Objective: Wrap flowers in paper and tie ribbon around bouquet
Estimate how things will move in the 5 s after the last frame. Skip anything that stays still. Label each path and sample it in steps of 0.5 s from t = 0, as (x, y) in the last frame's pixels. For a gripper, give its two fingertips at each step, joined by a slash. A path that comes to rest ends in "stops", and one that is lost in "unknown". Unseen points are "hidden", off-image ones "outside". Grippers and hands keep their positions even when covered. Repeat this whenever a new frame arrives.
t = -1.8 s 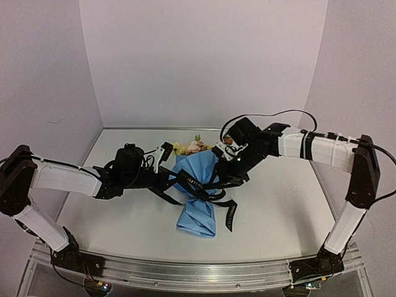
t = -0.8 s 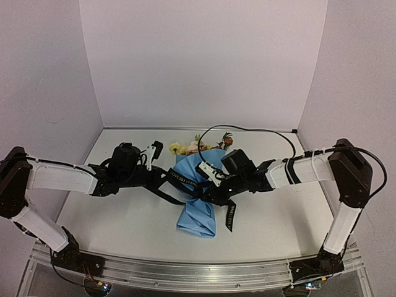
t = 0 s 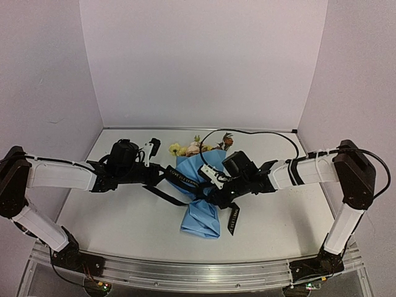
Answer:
black printed ribbon: (196, 195) (197, 196) (198, 197) (199, 197) (200, 197) (201, 200) (203, 202) (205, 205) (206, 207) (206, 208) (203, 207)
left gripper: (168, 171)/(167, 174) (169, 172)/(169, 174) (169, 173)/(169, 175) (169, 174)/(168, 176) (168, 175)/(168, 177) (171, 187)/(170, 190) (174, 201)/(173, 204) (180, 212)/(179, 215) (194, 216)/(193, 219) (201, 201)/(200, 204) (196, 162)/(194, 165)

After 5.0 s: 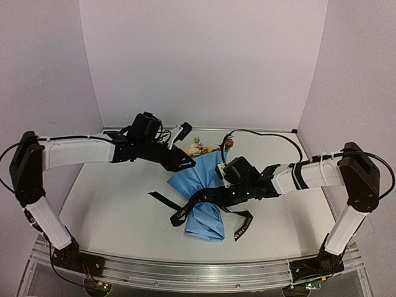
black printed ribbon: (203, 207) (203, 207) (202, 207) (200, 207) (200, 207) (200, 207) (200, 207) (199, 206) (198, 204) (197, 202) (196, 199)
left gripper: (196, 162)/(194, 165) (209, 181)/(206, 184) (208, 191)/(203, 194) (208, 190)/(202, 193) (208, 189)/(201, 193) (210, 191)/(204, 194) (210, 191)/(203, 195) (210, 188)/(203, 192) (210, 184)/(206, 187) (208, 182)/(205, 186) (206, 182)/(204, 185)
right gripper: (208, 197)/(210, 201) (208, 198)/(210, 202) (209, 199)/(211, 202) (209, 197)/(210, 201) (209, 198)/(211, 201) (212, 201)/(214, 204) (212, 201)/(214, 204) (209, 198)/(211, 201) (203, 193)/(205, 197) (202, 187)/(203, 190) (199, 185)/(201, 189)

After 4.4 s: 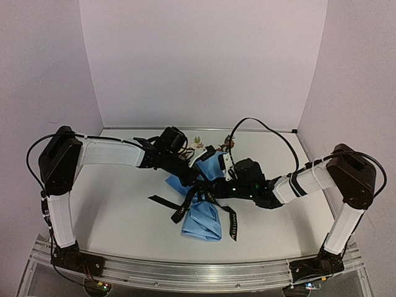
flower bouquet in blue paper: (199, 186) (200, 181) (200, 177) stops
left gripper: (208, 183)/(205, 186) (207, 182)/(204, 185) (205, 179)/(202, 182) (202, 167)/(200, 170) (199, 154)/(197, 157) (191, 168)/(188, 172) (196, 174)/(193, 177) (201, 178)/(198, 181) (197, 175)/(194, 179) (196, 176)/(193, 180) (197, 179)/(194, 184)
right gripper: (202, 187)/(204, 191) (200, 185)/(201, 189) (198, 184)/(199, 187) (198, 183)/(199, 187) (197, 183)/(199, 187) (197, 183)/(199, 187) (196, 182)/(197, 186) stops

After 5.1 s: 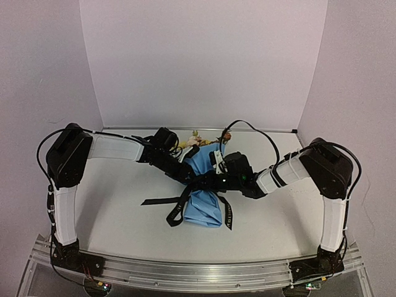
black printed ribbon: (194, 197) (193, 197) (193, 197) (196, 195) (198, 192) (201, 190) (204, 188) stops
left gripper: (197, 180)/(194, 184) (197, 180)/(194, 184) (195, 178)/(191, 182) (200, 172)/(197, 176) (206, 167)/(204, 170) (212, 162)/(210, 164) (220, 159)/(218, 161) (224, 158)/(223, 160) (223, 159)/(221, 161) (221, 160)/(219, 163) (220, 160)/(218, 163)
right gripper: (194, 181)/(195, 185) (194, 181)/(195, 185) (196, 181)/(198, 185) (201, 183)/(203, 186) (206, 184)/(208, 188) (210, 185)/(212, 188) (213, 183)/(215, 186) (214, 179)/(216, 183) (211, 173)/(213, 177) (209, 167)/(210, 171) (207, 165)/(209, 170)

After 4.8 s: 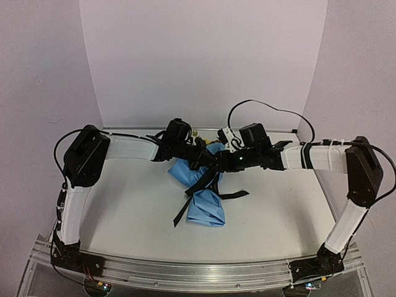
black printed ribbon: (207, 187) (207, 187) (207, 187) (207, 187) (208, 187) (210, 188) (212, 191) (216, 194) (216, 196) (211, 198) (208, 199)
left gripper: (220, 160)/(218, 163) (220, 160)/(218, 163) (220, 160)/(218, 163) (220, 160)/(218, 163) (219, 160)/(217, 163) (213, 160)/(211, 163) (206, 162)/(204, 165) (202, 168)/(200, 171) (196, 176)/(195, 178) (189, 184)/(187, 187) (182, 191)/(180, 193)
right gripper: (207, 163)/(209, 168) (207, 168)/(210, 173) (207, 172)/(210, 177) (205, 173)/(208, 177) (204, 174)/(206, 177) (211, 178)/(213, 181) (223, 187)/(225, 190) (232, 198)/(234, 200) (232, 204)/(235, 207) (229, 207)/(233, 212) (227, 210)/(232, 216)

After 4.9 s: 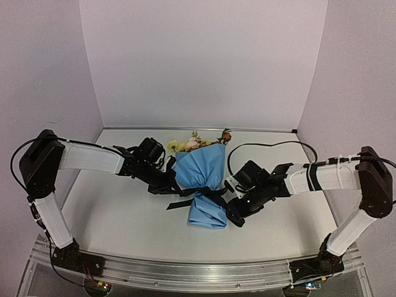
flower bouquet in blue paper: (202, 178) (202, 178) (202, 178) (202, 178) (202, 178) (201, 178) (198, 181) (194, 184) stops
black printed ribbon: (208, 199) (208, 198) (207, 197) (207, 197) (206, 197) (204, 195) (201, 197) (196, 199) stops
left gripper: (183, 191)/(181, 194) (181, 186)/(179, 189) (180, 183)/(178, 185) (180, 183)/(178, 186) (176, 185)/(174, 187) (167, 186)/(165, 189) (157, 186)/(155, 189) (149, 188)/(148, 191) (152, 184)/(150, 186) (154, 180)/(152, 182) (155, 176)/(153, 179)
right gripper: (226, 210)/(231, 216) (231, 209)/(236, 215) (235, 209)/(239, 214) (236, 211)/(240, 216) (240, 208)/(244, 212) (249, 201)/(251, 204) (249, 203)/(250, 206) (245, 203)/(247, 206) (234, 201)/(240, 203) (223, 200)/(233, 201) (215, 199)/(228, 199)

